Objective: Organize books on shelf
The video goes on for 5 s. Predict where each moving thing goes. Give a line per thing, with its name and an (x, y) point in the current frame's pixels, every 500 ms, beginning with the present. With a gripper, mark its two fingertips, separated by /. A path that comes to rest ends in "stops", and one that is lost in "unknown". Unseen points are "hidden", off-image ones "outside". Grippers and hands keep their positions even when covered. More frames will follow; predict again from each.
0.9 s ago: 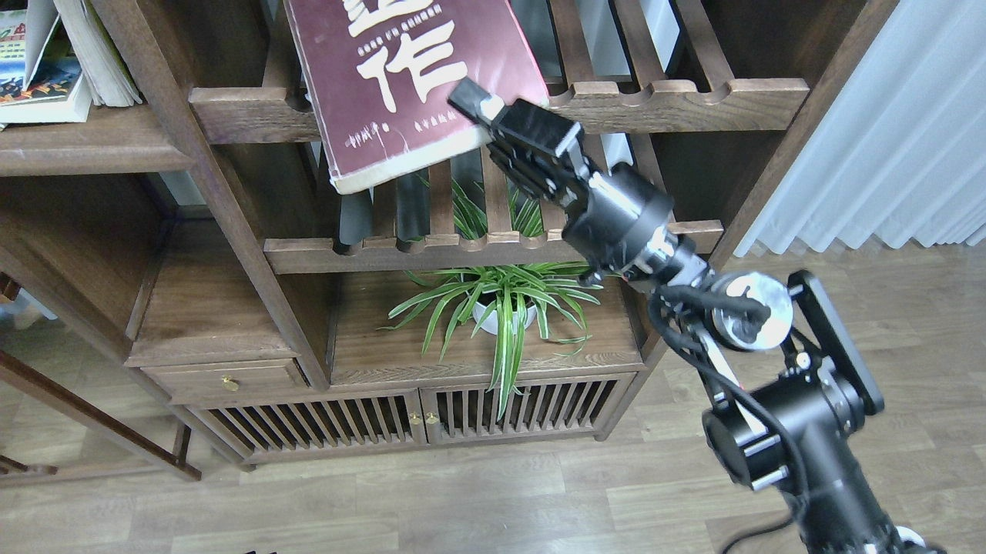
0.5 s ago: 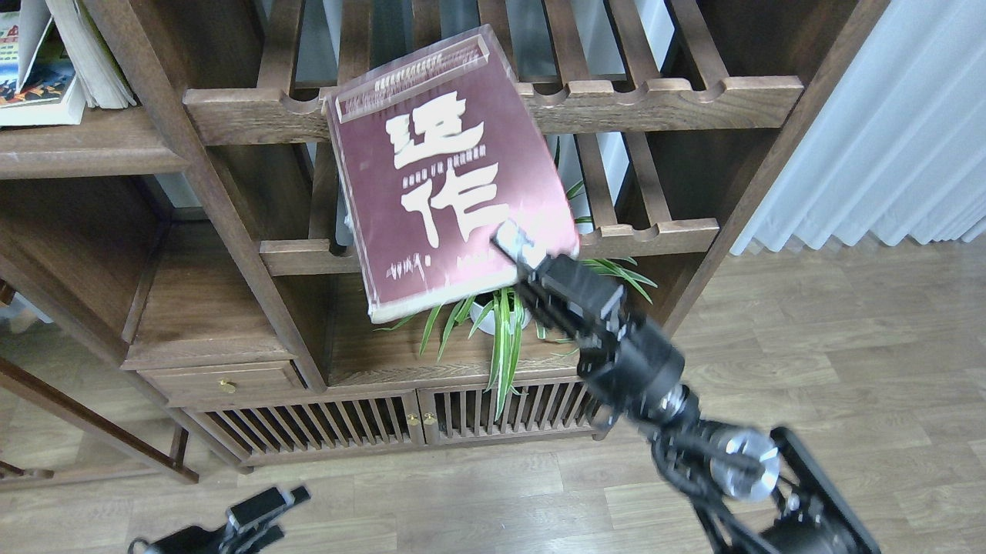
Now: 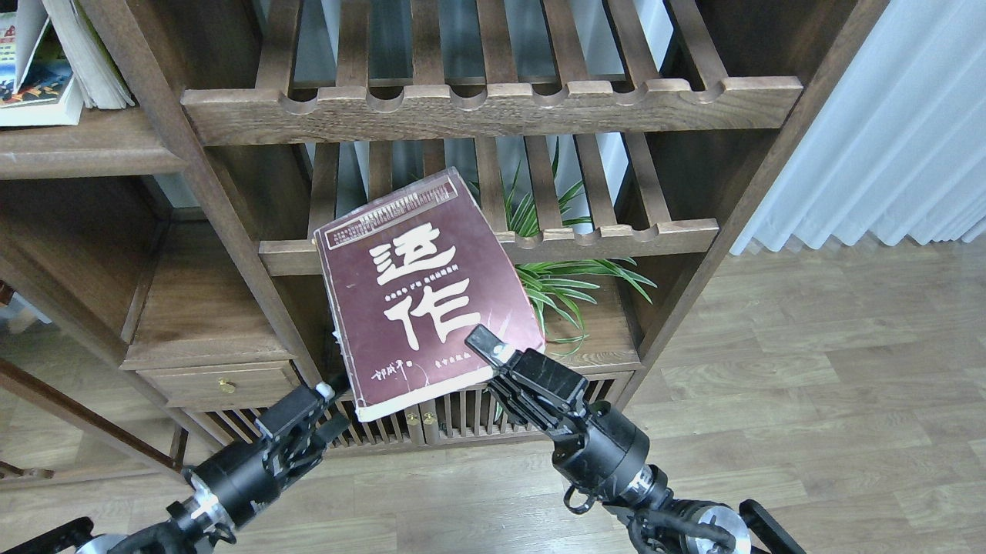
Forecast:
maroon book with white Chinese characters: (427, 292) (435, 307) (440, 318) (442, 323) (459, 306) (461, 293) (467, 318) (242, 379) (132, 332) (22, 120) hidden
robot's left gripper: (341, 382)/(387, 434) (345, 370)/(396, 425) (360, 332)/(412, 383) (396, 304)/(451, 353) (417, 273)/(450, 296) (442, 279)/(443, 280) (410, 323)/(410, 323) (246, 358)/(246, 360) (87, 251)/(87, 251) outside outside
robot's right gripper: (464, 330)/(463, 330) (479, 350)/(478, 351) (480, 352)/(478, 353) (475, 355)/(473, 356) (474, 355)/(473, 356) (473, 355)/(470, 359) (498, 385)/(455, 446) (500, 413)/(460, 472) (496, 411)/(457, 470) (502, 398)/(464, 456) (500, 402)/(463, 459)

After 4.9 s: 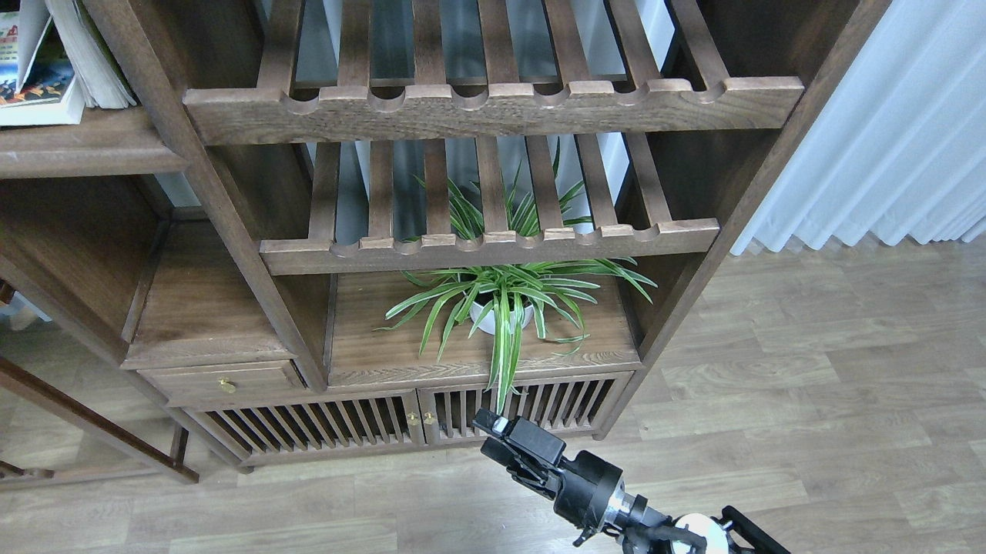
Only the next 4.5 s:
maroon book with white Chinese characters: hidden hidden hidden hidden (10, 34) (26, 54) (51, 69) (58, 70) stops
robot's right gripper: (500, 401)/(463, 459) (498, 407)/(461, 465) (493, 419)/(457, 479) (494, 429)/(458, 489) (494, 436)/(457, 496) (493, 436)/(456, 496) (493, 435)/(456, 495) (495, 434)/(458, 493) (493, 425)/(457, 485) (500, 412)/(464, 469)

